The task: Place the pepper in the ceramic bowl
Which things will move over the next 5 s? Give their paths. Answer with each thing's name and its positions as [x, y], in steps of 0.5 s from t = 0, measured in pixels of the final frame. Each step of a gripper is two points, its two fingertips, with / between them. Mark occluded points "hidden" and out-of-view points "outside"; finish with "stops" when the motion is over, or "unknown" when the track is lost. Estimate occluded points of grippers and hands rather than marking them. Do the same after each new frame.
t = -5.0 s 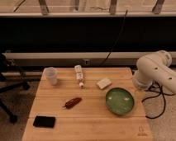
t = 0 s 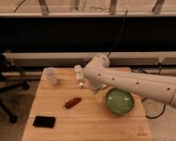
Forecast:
robot gripper: [99, 103]/[91, 93] [98, 103]/[89, 93] [96, 103]/[86, 93] [94, 103]/[84, 94] [93, 103]/[82, 94] [91, 103]/[80, 94] [90, 103]/[78, 94] [88, 102]/[76, 95] [87, 102]/[74, 95] [85, 102]/[72, 95] [85, 102]/[72, 95]

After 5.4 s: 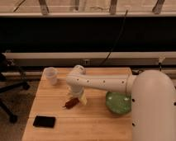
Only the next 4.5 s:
red chili pepper: [73, 103] [76, 102] [80, 100] [84, 99] [87, 98] [91, 96] [94, 95] [98, 93] [101, 92] [105, 91]
robot gripper: [85, 105]/[72, 97] [87, 103]/[76, 96] [90, 102]/[79, 95] [93, 101]/[83, 94] [95, 100]/[86, 93] [98, 99]/[90, 92] [101, 97]/[93, 91] [104, 96]/[97, 90] [106, 95]/[100, 89] [109, 94]/[104, 88]

